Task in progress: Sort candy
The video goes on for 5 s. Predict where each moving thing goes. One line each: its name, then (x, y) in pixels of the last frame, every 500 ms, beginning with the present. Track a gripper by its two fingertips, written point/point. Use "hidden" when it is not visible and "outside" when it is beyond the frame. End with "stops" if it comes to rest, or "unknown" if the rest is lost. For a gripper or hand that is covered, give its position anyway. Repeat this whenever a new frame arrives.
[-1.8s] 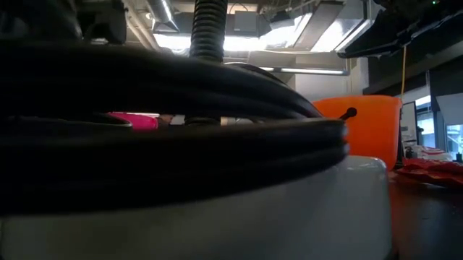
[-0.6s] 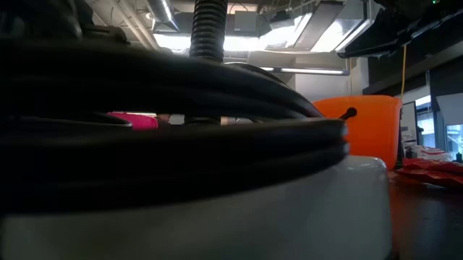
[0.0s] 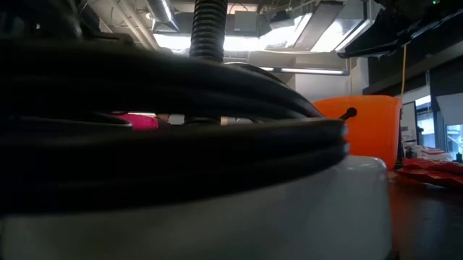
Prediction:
left gripper: (105, 116)/(122, 113) (119, 79)/(141, 79) (122, 75)/(144, 75) (125, 71)/(147, 71) (125, 68)/(147, 68) (121, 67)/(143, 67) (117, 66)/(139, 66) (108, 73)/(132, 73) (114, 90)/(142, 90) (110, 111)/(148, 105) (109, 126)/(139, 121)
right gripper: (337, 53)/(343, 57) (336, 53)/(342, 57) (337, 42)/(341, 48) (338, 31)/(339, 40) (339, 24)/(338, 35) stops

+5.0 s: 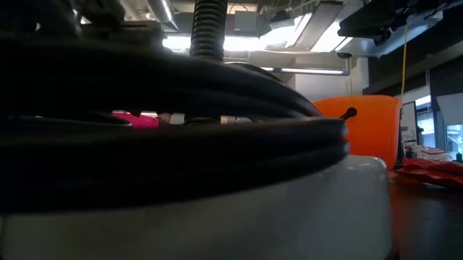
left gripper: (109, 126)/(139, 121) (119, 141)/(141, 141) (130, 148)/(163, 144) (129, 147)/(159, 144) (128, 144)/(145, 140) (132, 142)/(149, 138) (137, 139)/(153, 136) (139, 138)/(154, 134) (127, 140)/(143, 136) (121, 134)/(138, 131) (124, 119)/(140, 117)

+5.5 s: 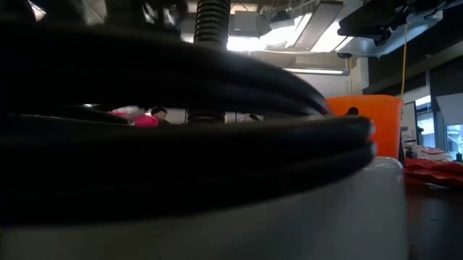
left gripper: (127, 103)/(141, 103) (90, 87)/(105, 87) (67, 76)/(84, 76) (56, 72)/(78, 72) (54, 72)/(80, 72) (54, 72)/(80, 72) (77, 72)/(102, 72) (116, 81)/(143, 81) (143, 104)/(172, 104) (150, 111)/(181, 113) (146, 125)/(179, 127)

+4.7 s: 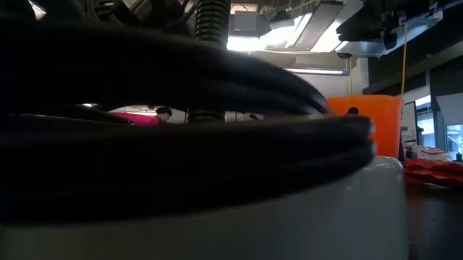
left gripper: (148, 108)/(181, 112) (145, 134)/(178, 135) (148, 144)/(181, 144) (145, 148)/(177, 148) (151, 148)/(174, 148) (155, 148)/(170, 148) (156, 148)/(170, 148) (152, 148)/(167, 148) (152, 144)/(166, 144) (175, 110)/(188, 110) (203, 62)/(211, 63)
right gripper: (336, 30)/(339, 39) (336, 29)/(338, 38) (335, 27)/(337, 36) (335, 25)/(336, 34) (335, 23)/(336, 33) (335, 22)/(336, 32) (335, 22)/(336, 32) (335, 23)/(336, 33) (333, 25)/(334, 35) (333, 25)/(334, 35) (321, 19)/(321, 30)

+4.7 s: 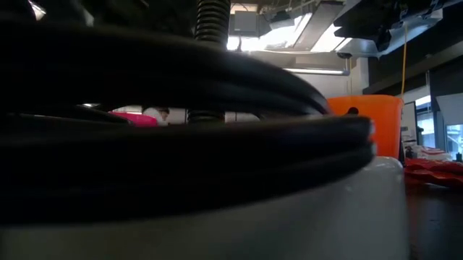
left gripper: (195, 79)/(206, 79) (209, 46)/(215, 49) (221, 19)/(223, 25) (222, 19)/(225, 25) (223, 18)/(225, 24) (223, 16)/(225, 22) (223, 15)/(225, 21) (222, 16)/(224, 22) (222, 14)/(225, 20) stops
right gripper: (333, 25)/(334, 35) (310, 14)/(309, 26) (284, 10)/(285, 23) (264, 11)/(268, 22) (256, 1)/(257, 12) (251, 7)/(253, 17) (247, 14)/(250, 23) (253, 17)/(255, 22) (249, 18)/(252, 23) (246, 18)/(250, 24) (246, 18)/(249, 24)

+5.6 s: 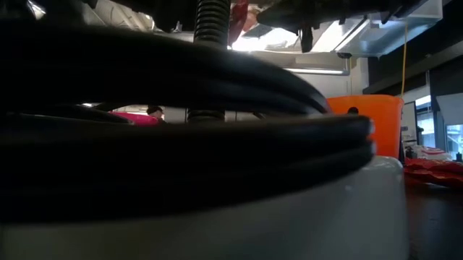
red candy packet: (235, 22) (231, 15) (227, 8) (225, 4) hidden hidden hidden hidden hidden hidden hidden
pink candy in clear wrapper: (250, 19) (254, 21) (259, 23) (261, 25) hidden (293, 6) (255, 24) (250, 47) (253, 41) (255, 36) (256, 32)
left gripper: (224, 14)/(226, 20) (220, 9)/(222, 14) (216, 4)/(219, 9) (214, 1)/(217, 5) outside outside outside (195, 13)/(203, 17) (191, 32)/(204, 34) (187, 50)/(205, 51) (184, 61)/(206, 61)
right gripper: (256, 17)/(258, 22) (261, 18)/(263, 23) (266, 20)/(268, 24) (268, 21)/(271, 25) outside (301, 0)/(304, 3) (262, 19)/(265, 25) (255, 45)/(258, 51) (258, 39)/(260, 44) (260, 33)/(263, 38) (262, 29)/(264, 34)

